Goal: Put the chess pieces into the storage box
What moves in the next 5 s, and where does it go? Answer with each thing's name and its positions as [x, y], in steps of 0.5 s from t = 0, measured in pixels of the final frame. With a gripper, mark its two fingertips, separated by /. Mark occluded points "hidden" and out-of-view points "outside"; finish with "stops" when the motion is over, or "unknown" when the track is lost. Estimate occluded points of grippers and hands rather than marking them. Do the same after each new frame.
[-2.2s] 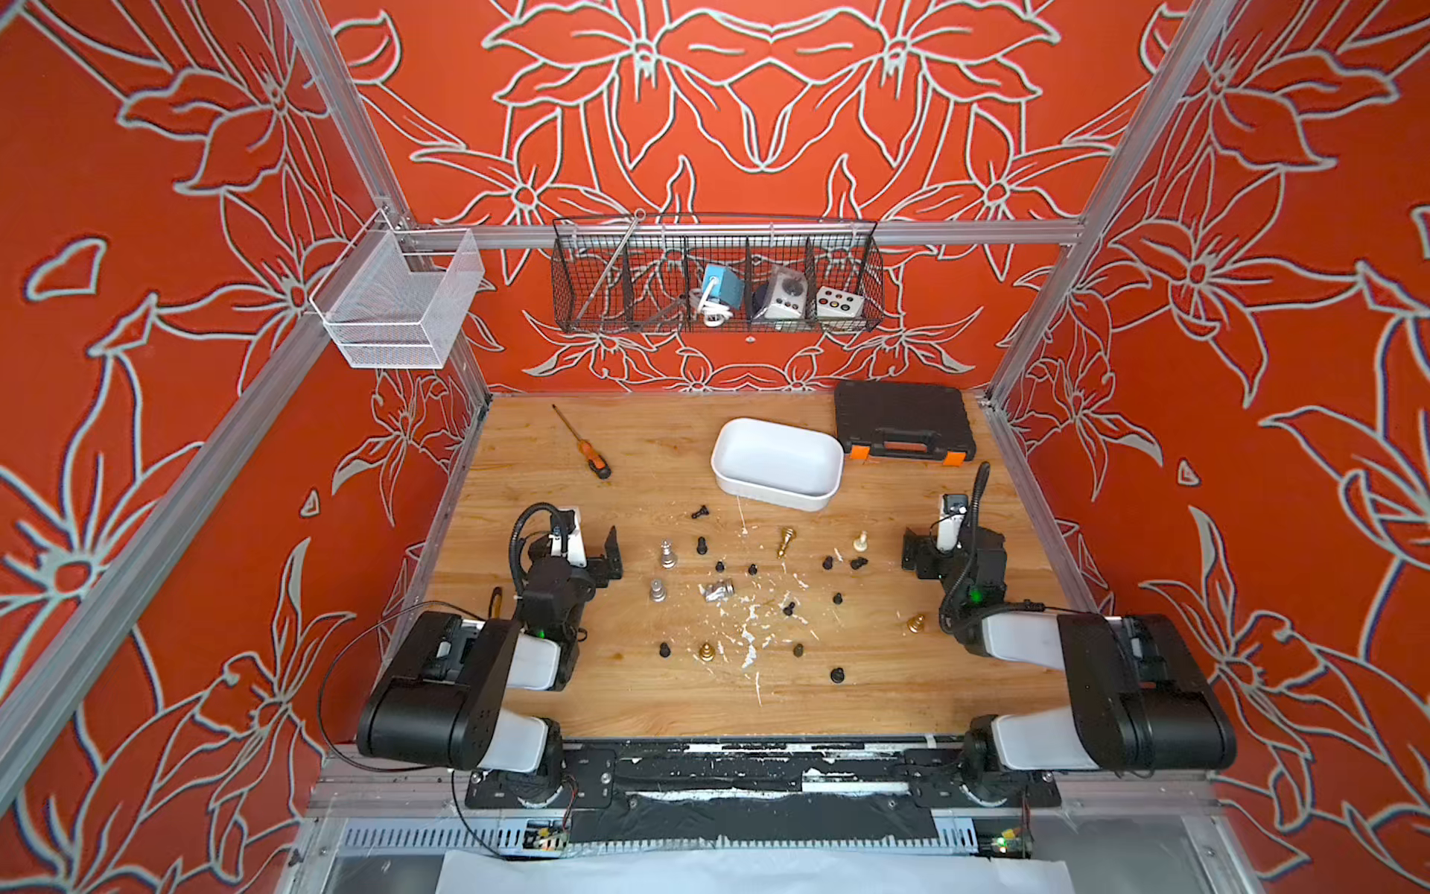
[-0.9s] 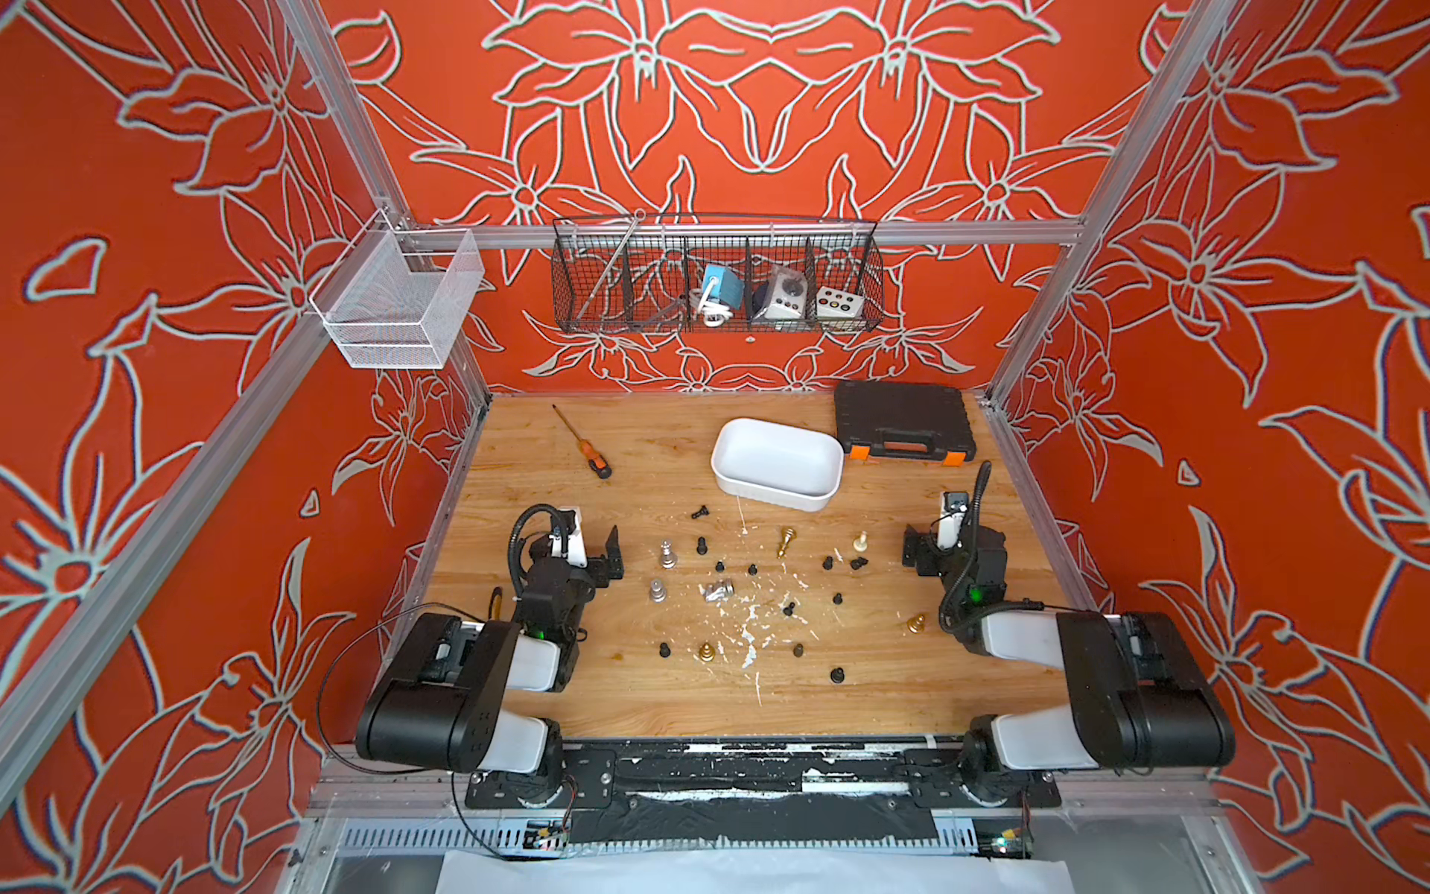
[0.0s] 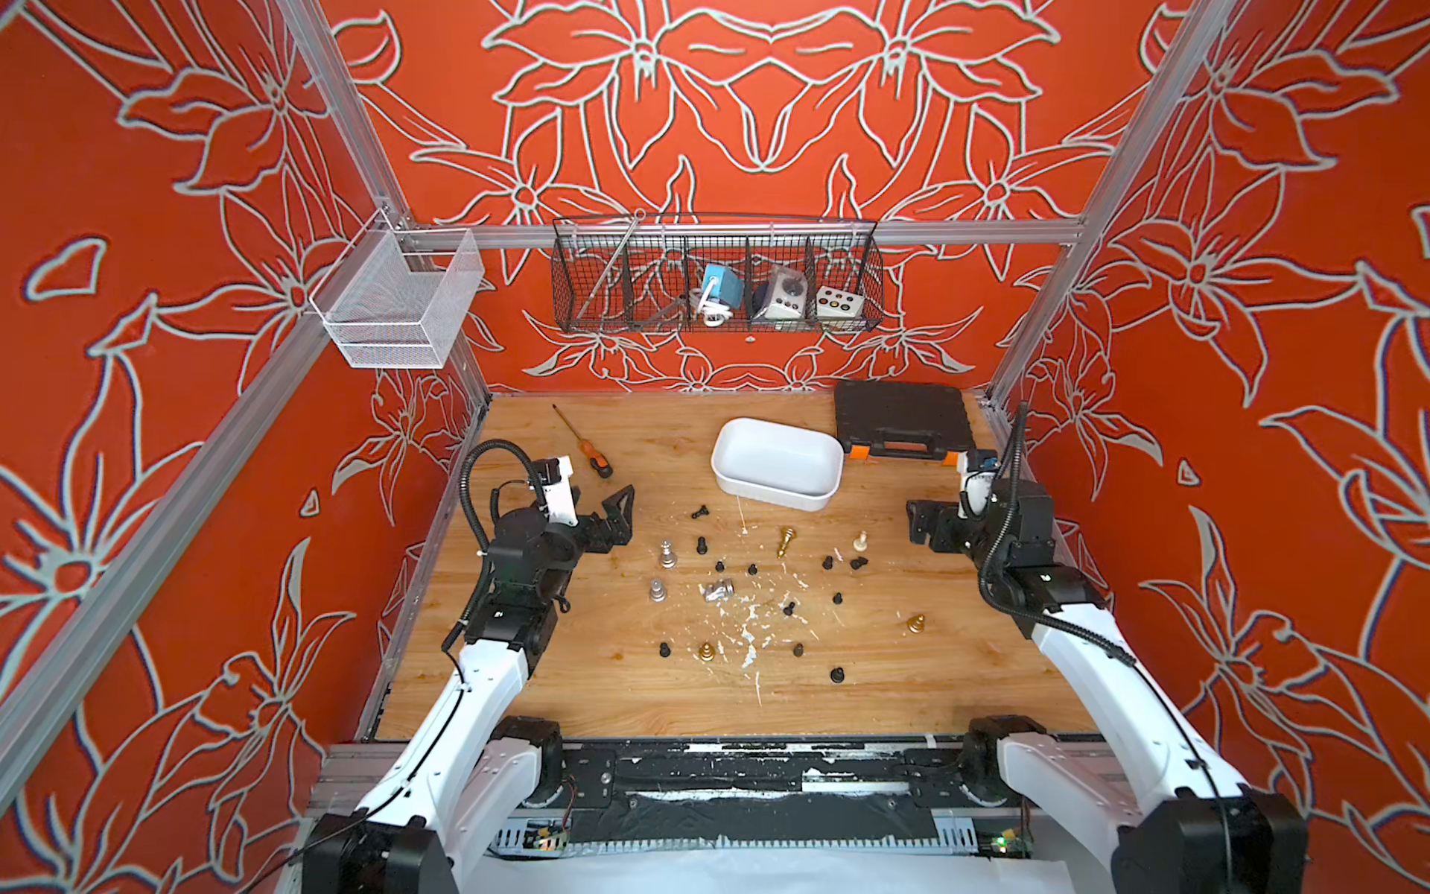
gold chess piece: [914, 624] [914, 624] [914, 624] [914, 624] [914, 624] hidden hidden hidden hidden [822, 469] [820, 472]
robot's left gripper: [582, 489]/[632, 490] [631, 518]/[673, 526] [644, 535]/[684, 545] stops
robot's right gripper: [907, 504]/[960, 506] [880, 554]/[928, 554] [905, 595]/[946, 603] [909, 612]/[938, 619] [910, 617]/[932, 622] [912, 619]/[923, 621] [914, 619]/[921, 620] [905, 578]/[912, 579] [865, 486]/[871, 487] [828, 460]/[833, 461] [813, 469]/[819, 469]

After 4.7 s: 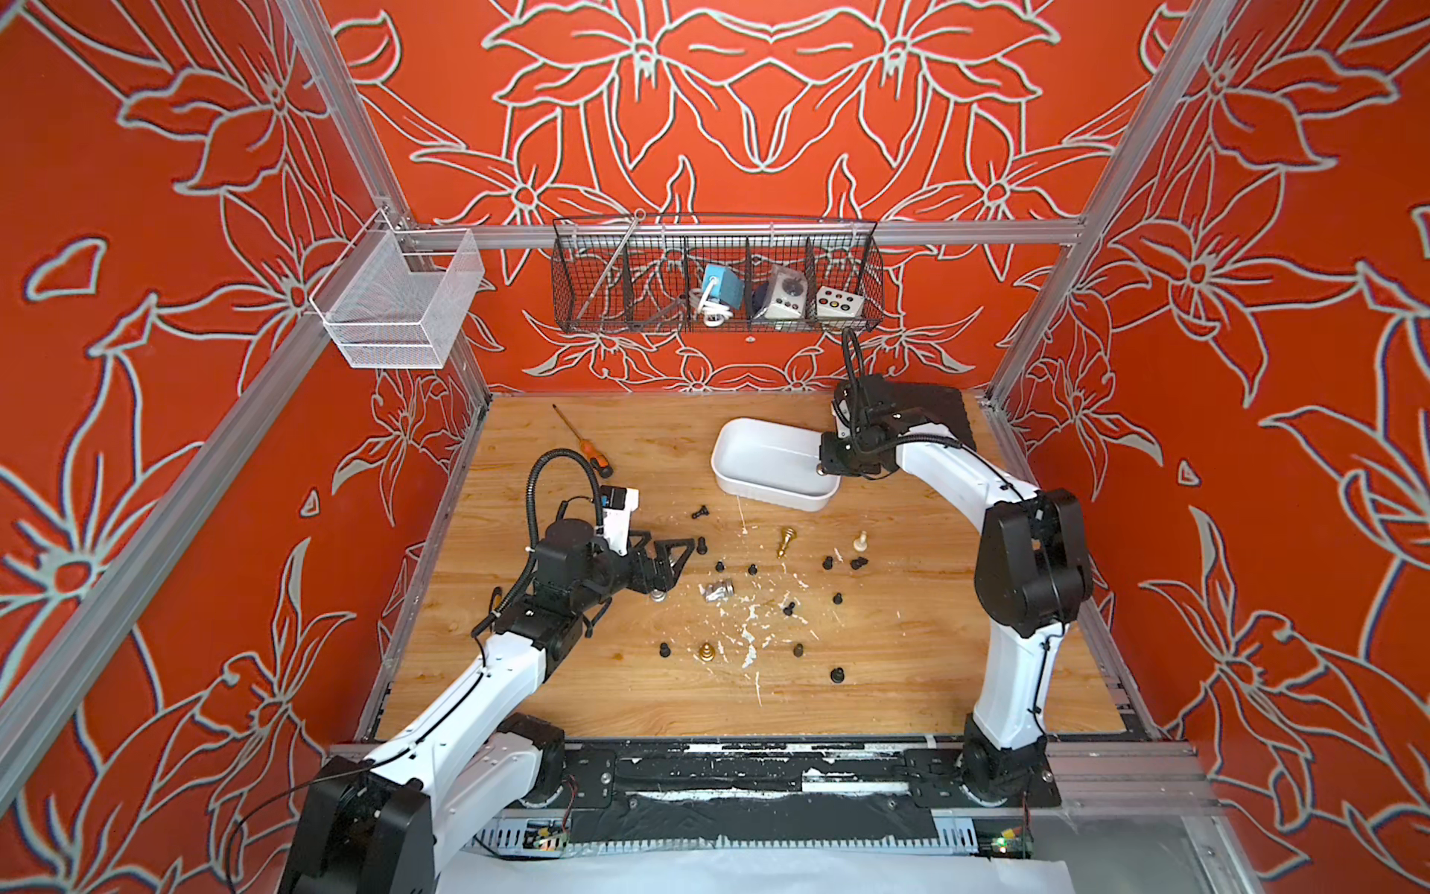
robot's right gripper: [821, 464]/[827, 464] [813, 470]/[818, 470] [812, 470]/[819, 470] [807, 469]/[823, 470] [809, 461]/[832, 462] [829, 486]/[854, 486] [855, 528]/[883, 528] [871, 557]/[900, 558] stops

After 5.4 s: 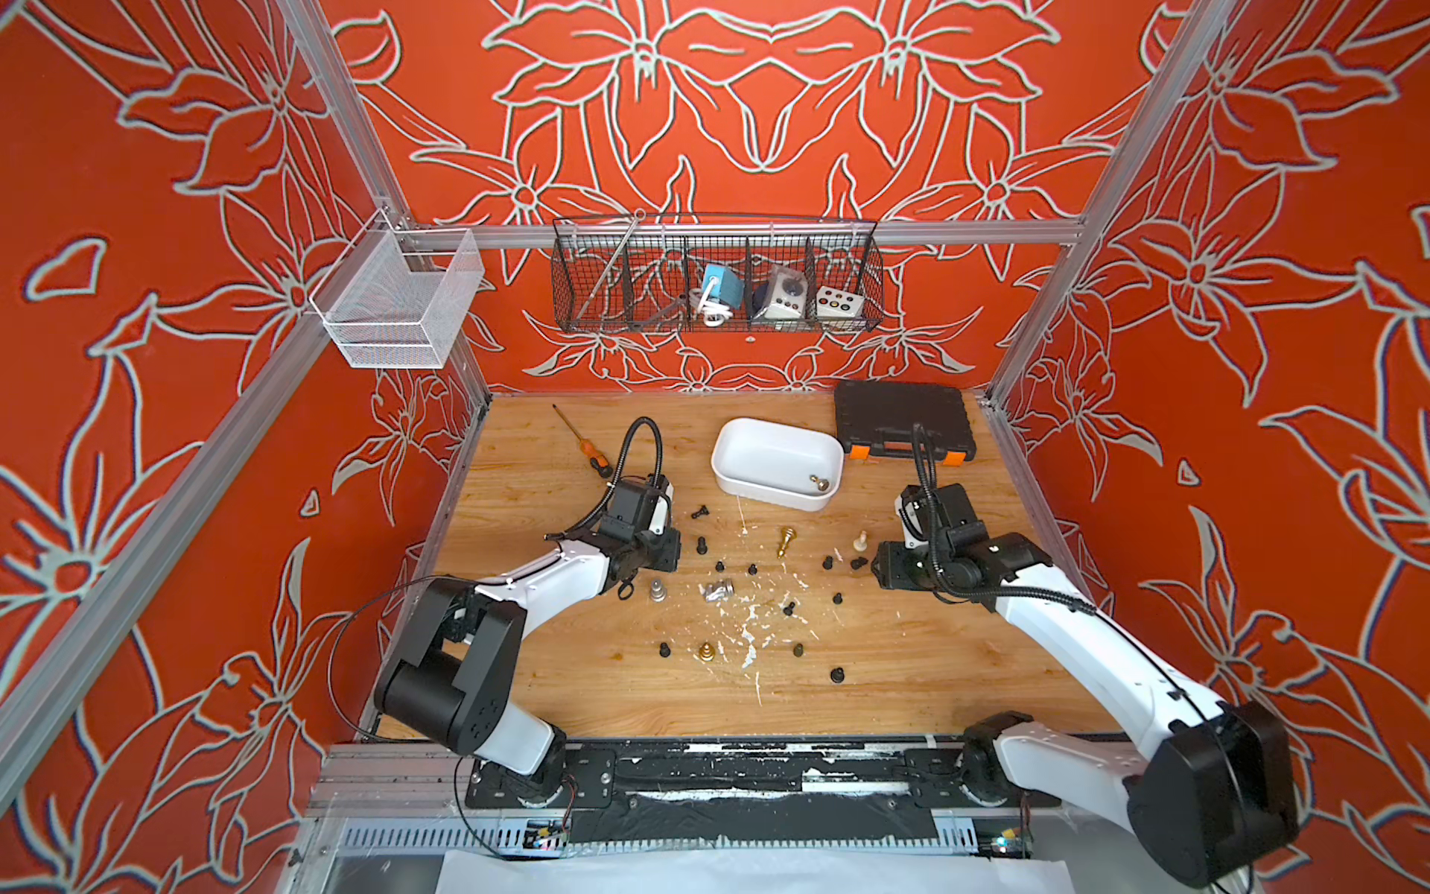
robot's left gripper: [666, 543]/[678, 545] [668, 540]/[677, 542] [686, 490]/[694, 492] [736, 446]/[744, 448] [757, 425]/[765, 427] [754, 425]/[765, 427] [749, 427]/[768, 431] [746, 441]/[766, 445] [747, 434]/[768, 438] [736, 422]/[759, 428] [705, 486]/[729, 491]
robot's right gripper: [873, 567]/[903, 569] [874, 567]/[905, 568] [876, 566]/[907, 567] [882, 568]/[914, 570] [890, 578]/[922, 581] [894, 583]/[926, 587] [896, 584]/[929, 587] [897, 588]/[929, 591] [894, 590]/[926, 593] [889, 589]/[921, 591] [871, 551]/[900, 552]

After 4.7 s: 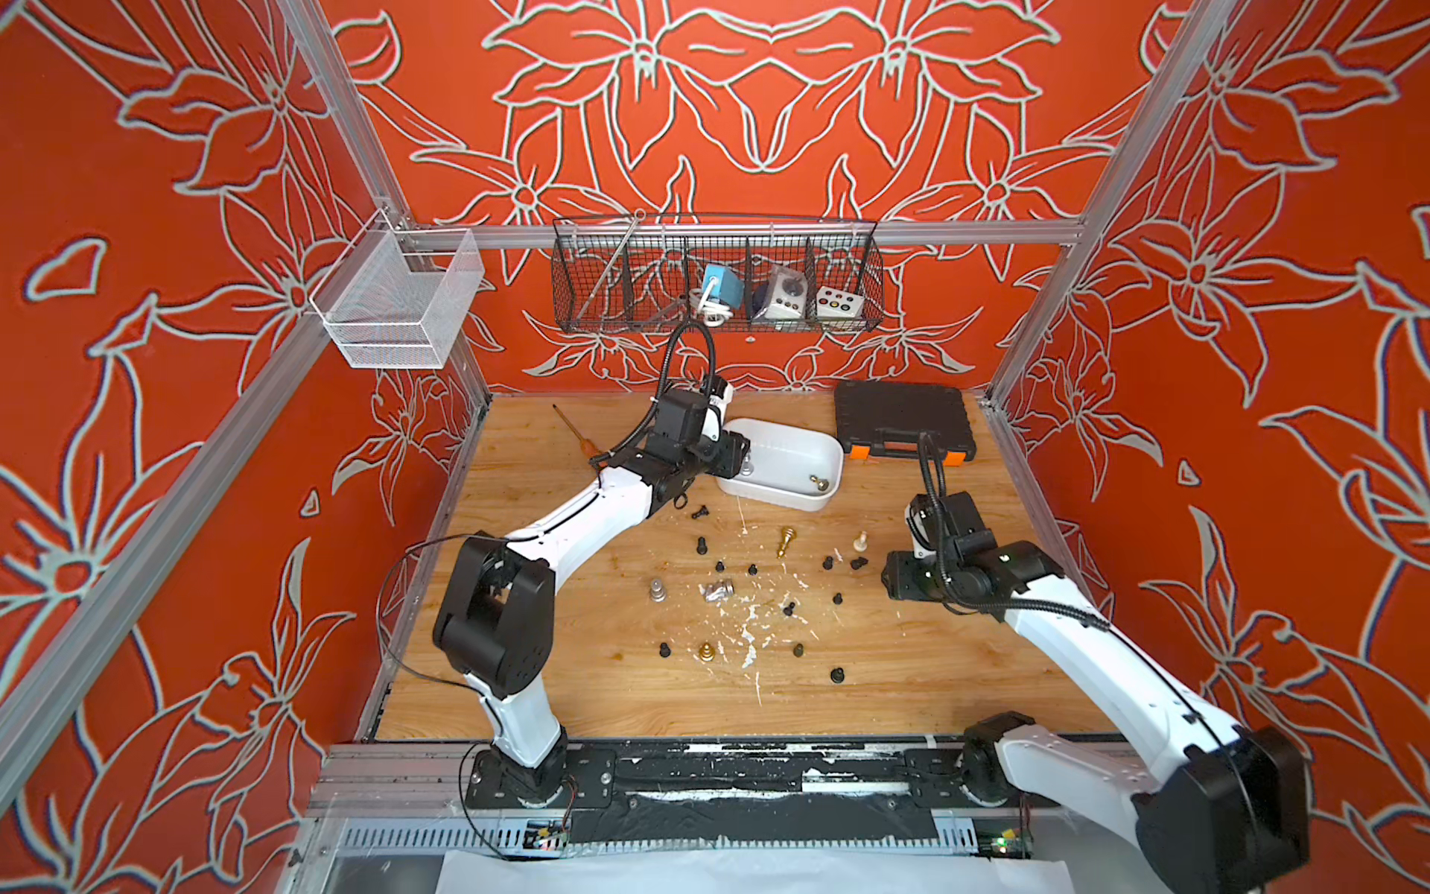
cream chess piece: [860, 541] [860, 541] [860, 541] [860, 541] hidden hidden hidden hidden hidden hidden [789, 483]
robot's left gripper: [726, 439]/[749, 444] [691, 507]/[715, 513] [667, 543]/[692, 548] stops
robot's right gripper: [883, 577]/[915, 579] [863, 537]/[889, 537] [852, 533]/[873, 533] [854, 538]/[868, 538] [857, 541]/[863, 541] [857, 532]/[862, 532] [851, 483]/[855, 483] [833, 452]/[838, 452] [818, 458]/[822, 459] [809, 462]/[815, 463] [804, 462]/[819, 463]

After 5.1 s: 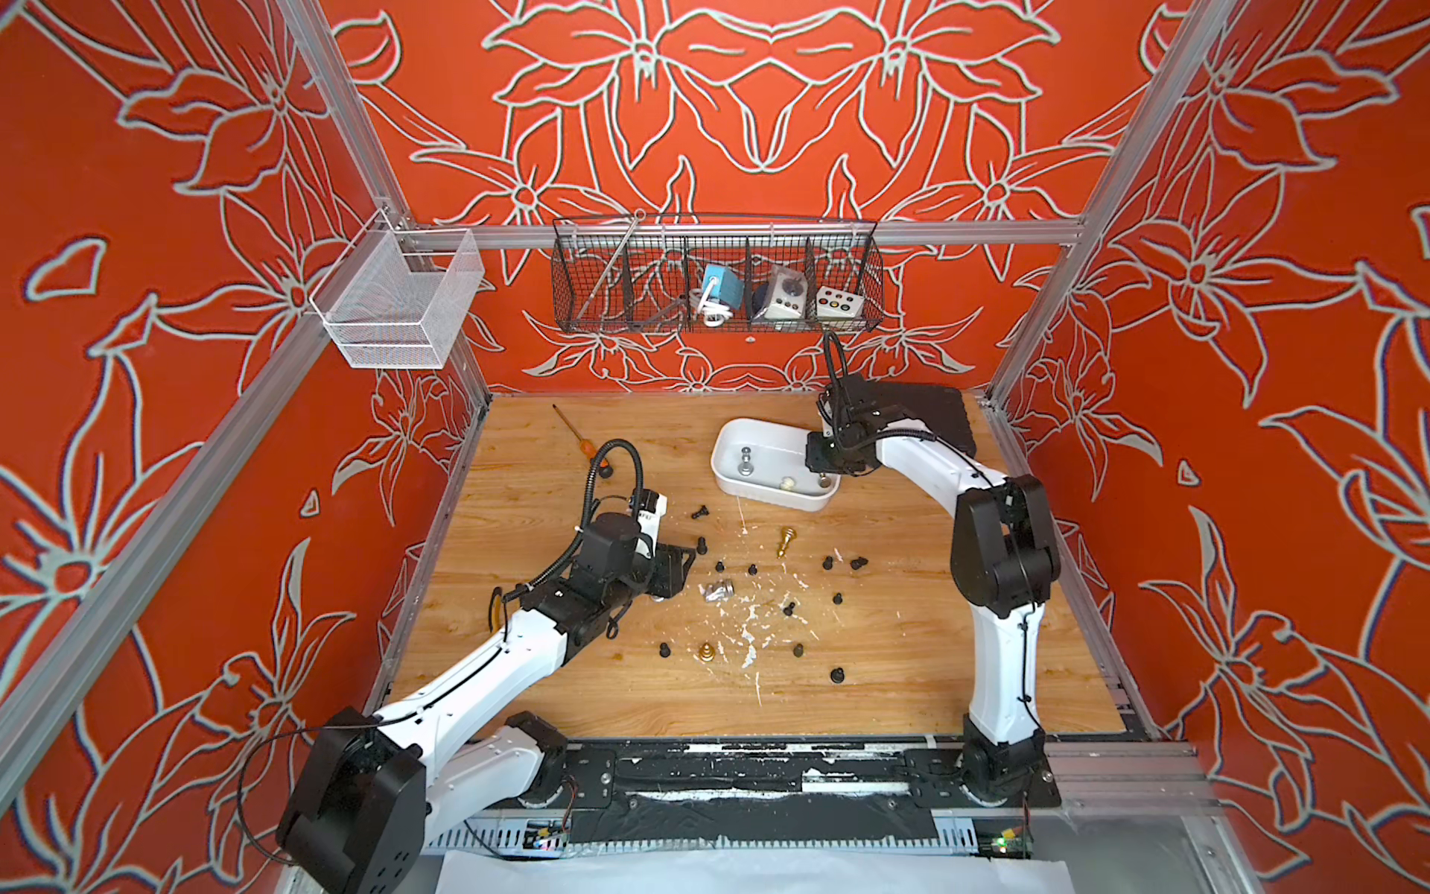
robot's left gripper: [669, 549]/[694, 554] [669, 549]/[694, 554] [679, 536]/[705, 541] [696, 532]/[721, 538] [696, 537]/[719, 543] [695, 540]/[715, 545] [698, 539]/[714, 543] [701, 538]/[711, 541] [703, 538]/[709, 539] [709, 537]/[713, 538] [725, 515]/[729, 516]
robot's right gripper: [804, 462]/[820, 463] [808, 454]/[823, 456] [832, 487]/[849, 488] [853, 553]/[869, 555] [862, 573]/[879, 575] [865, 580]/[881, 583] stops

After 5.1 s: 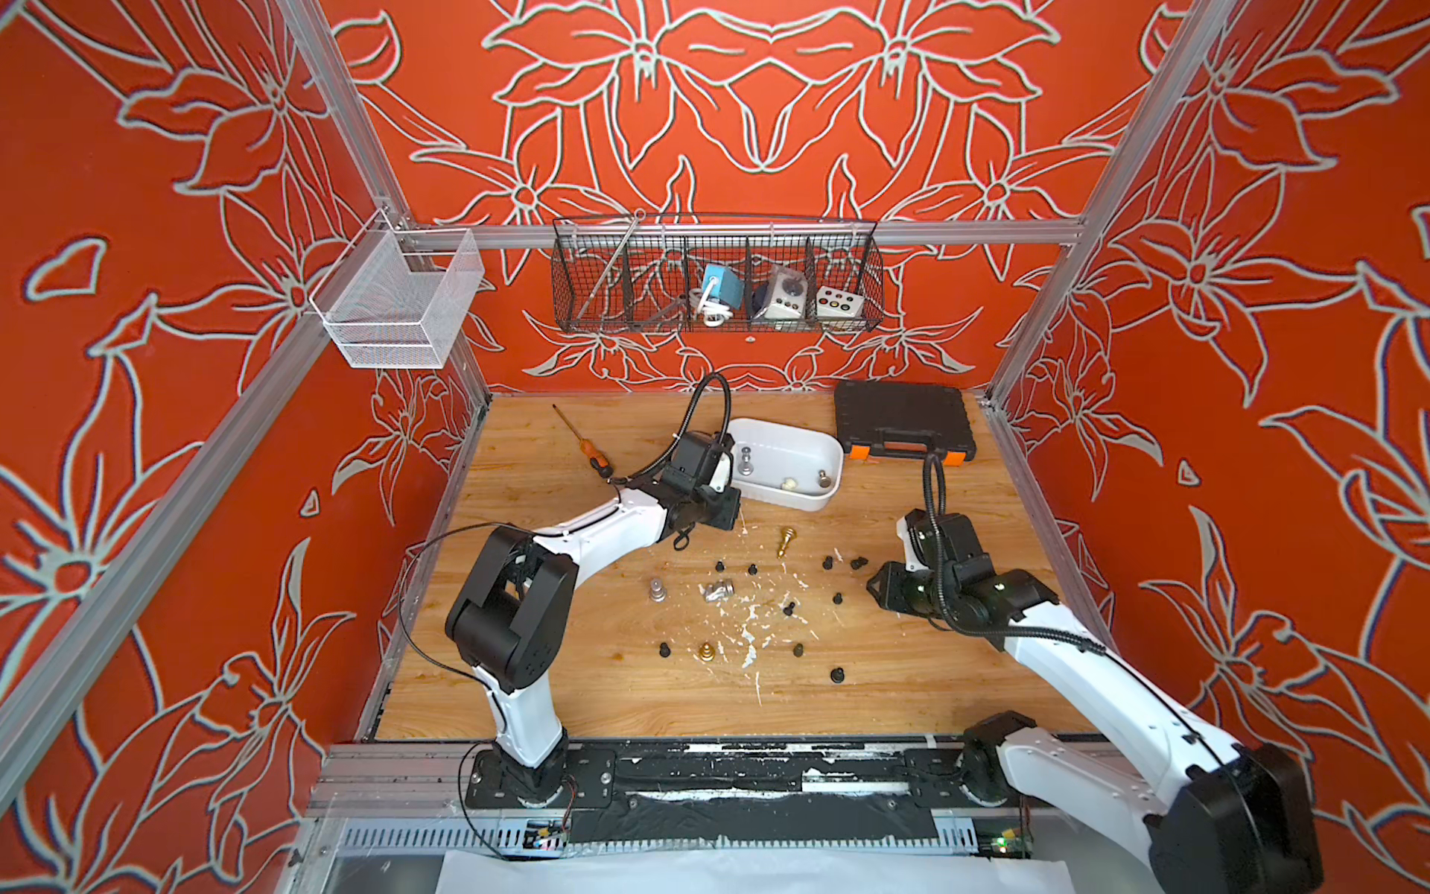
robot's left gripper: [730, 503]/[734, 504] [766, 438]/[770, 439] [788, 428]/[792, 429] [786, 431]/[792, 432] [781, 429]/[797, 432] [781, 428]/[798, 431] [783, 425]/[800, 428] [771, 405]/[792, 410] [732, 452]/[755, 457] [692, 507]/[717, 513] [678, 526]/[704, 531]

